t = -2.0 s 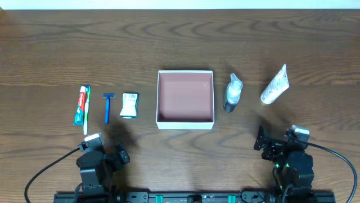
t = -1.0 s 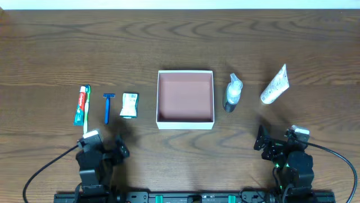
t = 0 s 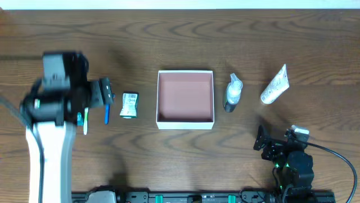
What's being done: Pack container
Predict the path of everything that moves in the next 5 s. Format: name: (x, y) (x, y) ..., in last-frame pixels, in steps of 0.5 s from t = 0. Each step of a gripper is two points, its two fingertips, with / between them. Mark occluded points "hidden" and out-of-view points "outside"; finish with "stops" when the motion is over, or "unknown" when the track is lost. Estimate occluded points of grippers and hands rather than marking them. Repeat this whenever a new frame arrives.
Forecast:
Colgate toothpaste tube: (80, 106) (80, 106) (80, 106) (80, 106) (80, 106) (89, 103) (116, 94) (144, 86) (174, 95) (170, 101) (171, 101)
robot's left gripper: (72, 94)/(106, 89) (53, 100)/(84, 95) (55, 99)/(83, 99) (58, 96)/(84, 97) (65, 100)/(85, 101) (74, 103)/(79, 103) (78, 103)/(78, 103) (115, 67)/(116, 67) (176, 82)/(178, 83) (168, 94)/(174, 95) (167, 93)/(179, 95)

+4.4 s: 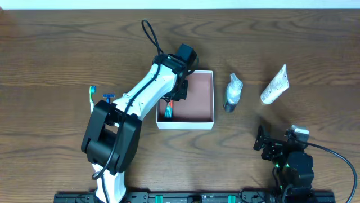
robot's left gripper: (170, 95)/(173, 95) (166, 95)/(177, 97) (179, 80)/(189, 82) (184, 98)/(188, 100) (181, 94)/(185, 95) (175, 93)/(179, 95) (183, 92)/(188, 94) (184, 107)/(189, 109) (183, 109)/(188, 111) (179, 105)/(184, 107) (183, 103)/(189, 106)

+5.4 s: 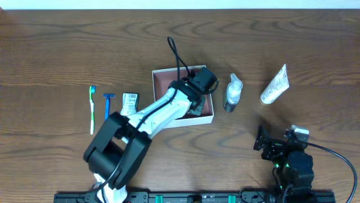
green and white toothbrush: (92, 109) (92, 109) (92, 109) (92, 109) (92, 109) (92, 109) (92, 109) (92, 109) (90, 109) (114, 98) (154, 87)
robot's left gripper: (185, 102)/(191, 104) (178, 100)/(184, 102) (170, 96)/(176, 98) (168, 92)/(174, 94) (164, 75)/(179, 79) (79, 85)/(106, 81) (77, 100)/(97, 99) (83, 108)/(97, 107) (91, 108)/(92, 107) (105, 88)/(105, 88) (163, 81)/(164, 81)

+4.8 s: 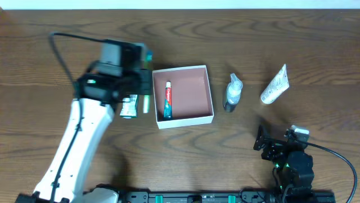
green and white toothbrush: (147, 82) (164, 96) (163, 99) stops
blue razor: hidden (107, 108) (107, 108) (107, 108) (107, 108) (107, 107) (107, 106) (107, 105) (129, 103) (157, 102) (173, 102)
robot's left gripper: (148, 78)/(149, 78) (165, 88)/(166, 88) (164, 95)/(165, 95) (165, 86)/(171, 86) (102, 88)/(126, 83) (97, 109)/(116, 106) (107, 108)/(113, 108) (108, 111)/(109, 111) (151, 78)/(152, 78) (167, 91)/(167, 91) (172, 97)/(173, 97)

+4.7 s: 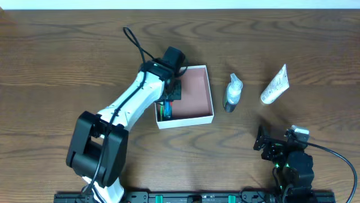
blue razor: (168, 101) (176, 103) (179, 104) (179, 104) (179, 104) (179, 104) (179, 104) (179, 104) (179, 104) (183, 102) (187, 98)
green and white soap packet: hidden (129, 105) hidden hidden (129, 105) (129, 105) (130, 108) (144, 90) (166, 101) (170, 105) (170, 108)
robot's left gripper: (167, 95)/(168, 95) (171, 97)/(174, 97) (167, 98)/(176, 98) (112, 72)/(136, 72) (113, 100)/(133, 100) (122, 105)/(140, 104) (126, 109)/(135, 109) (140, 86)/(150, 86) (169, 97)/(178, 97) (164, 97)/(175, 98) (166, 96)/(174, 97)

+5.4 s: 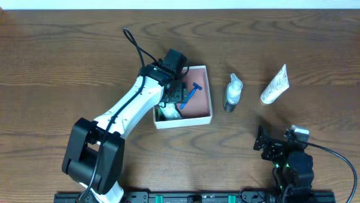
white lotion tube: (276, 86) (276, 86) (276, 86) (276, 86) (276, 86) (276, 86) (276, 86) (276, 86) (277, 88) (271, 59) (226, 55)
robot's left gripper: (158, 95)/(180, 96) (153, 84)/(181, 85) (82, 87)/(115, 77) (56, 94)/(87, 79) stops
robot's right gripper: (262, 127)/(288, 133) (262, 127)/(288, 133) (262, 127)/(288, 133) (262, 127)/(288, 133) (269, 114)/(297, 119) (261, 99)/(291, 100) (262, 64)/(294, 68) (275, 71)/(304, 77) (284, 78)/(284, 78) (286, 55)/(286, 55) (220, 47)/(220, 47)

